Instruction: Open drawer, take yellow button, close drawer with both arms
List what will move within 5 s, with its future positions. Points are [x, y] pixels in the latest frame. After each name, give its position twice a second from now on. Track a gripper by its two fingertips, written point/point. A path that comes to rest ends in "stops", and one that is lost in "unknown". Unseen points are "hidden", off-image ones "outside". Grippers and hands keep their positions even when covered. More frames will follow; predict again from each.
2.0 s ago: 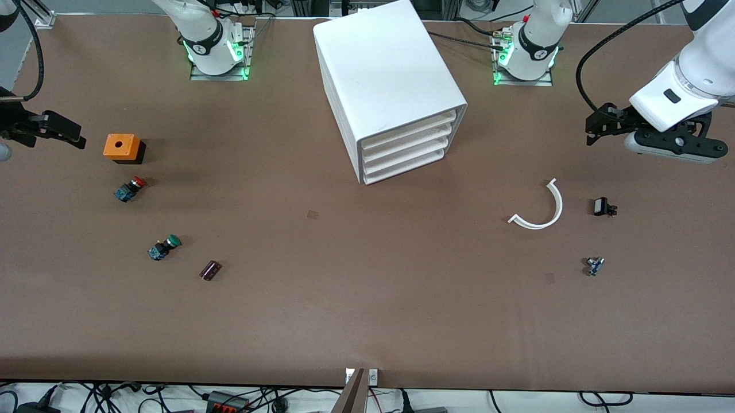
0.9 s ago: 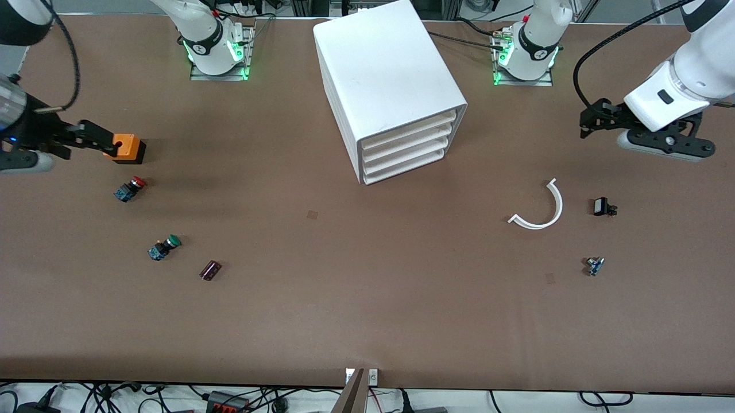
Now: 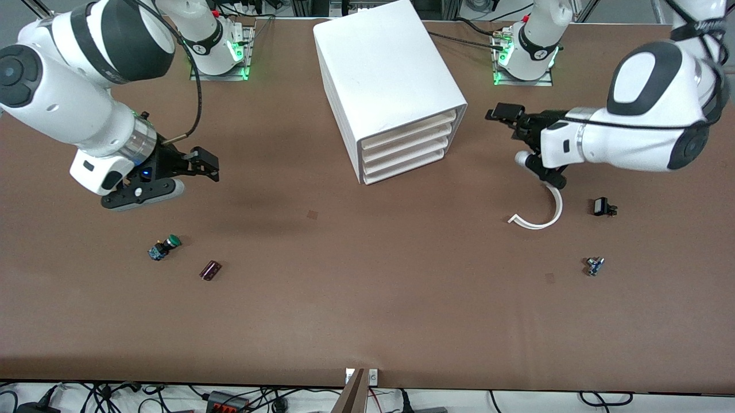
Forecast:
white drawer: [407, 127] [407, 127] [407, 127] [407, 127] [407, 128] [414, 142] [419, 150] stops
robot's left gripper: [487, 115]/[511, 133] [449, 136]/[460, 155] [435, 122]/[442, 141] [427, 122]/[431, 134] [427, 126]/[428, 129] [441, 153]/[441, 157] [447, 167]/[448, 174] [460, 164]/[466, 183] [501, 165]/[524, 179] [516, 164]/[544, 177] [516, 163]/[544, 175]
robot's right gripper: [175, 188]/[214, 178] [197, 187]/[233, 179] [197, 193]/[233, 186] [213, 202]/[249, 194] [237, 205]/[272, 196] [265, 211]/[300, 199] [300, 215]/[336, 199] [335, 198]/[372, 180] [380, 181]/[416, 164] [398, 171]/[429, 158] [404, 166]/[432, 155]

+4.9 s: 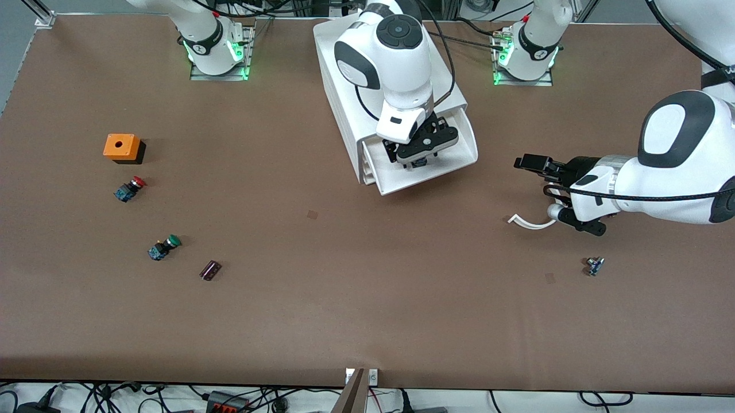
white drawer: [419, 150] [419, 150] [419, 150] [419, 150] [419, 150] [419, 150] [419, 150] [419, 150] [416, 145] [410, 134] [407, 128]
yellow push button: [416, 150] [416, 150] [415, 151] [402, 164] [389, 177] [312, 198] [250, 216] [234, 221] [236, 221] [242, 221] [245, 221]
robot's left gripper: [516, 163]/[544, 176] [516, 162]/[544, 175] [516, 162]/[544, 174] [521, 164]/[551, 176] [531, 164]/[568, 177] [517, 197]/[554, 197] [466, 207]/[501, 202] [433, 197]/[466, 191] [420, 175]/[453, 168] [410, 158]/[442, 151] [398, 146]/[431, 138]
robot's right gripper: [404, 166]/[433, 154] [404, 165]/[430, 156] [407, 163]/[423, 158] [408, 163]/[423, 158] [396, 181]/[413, 177] [301, 213]/[319, 210] [240, 232]/[256, 228] [227, 233]/[241, 229] [235, 230]/[248, 227] [239, 229]/[252, 226] [227, 235]/[254, 230]

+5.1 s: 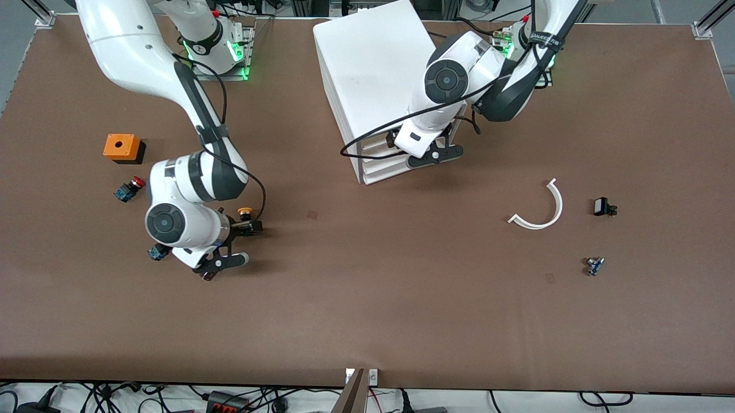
robot's left gripper: [397, 145]/[429, 137] [400, 144]/[432, 136] [482, 178]/[520, 175] [570, 180]/[615, 188] [595, 153]/[641, 161] [590, 152]/[635, 161] stops
robot's right gripper: [223, 235]/[254, 230] [171, 224]/[208, 221] [106, 206]/[149, 207] [50, 202]/[96, 208] outside/[40, 189] [2, 184]/[51, 188] [20, 161]/[67, 165] [28, 147]/[73, 151] stops

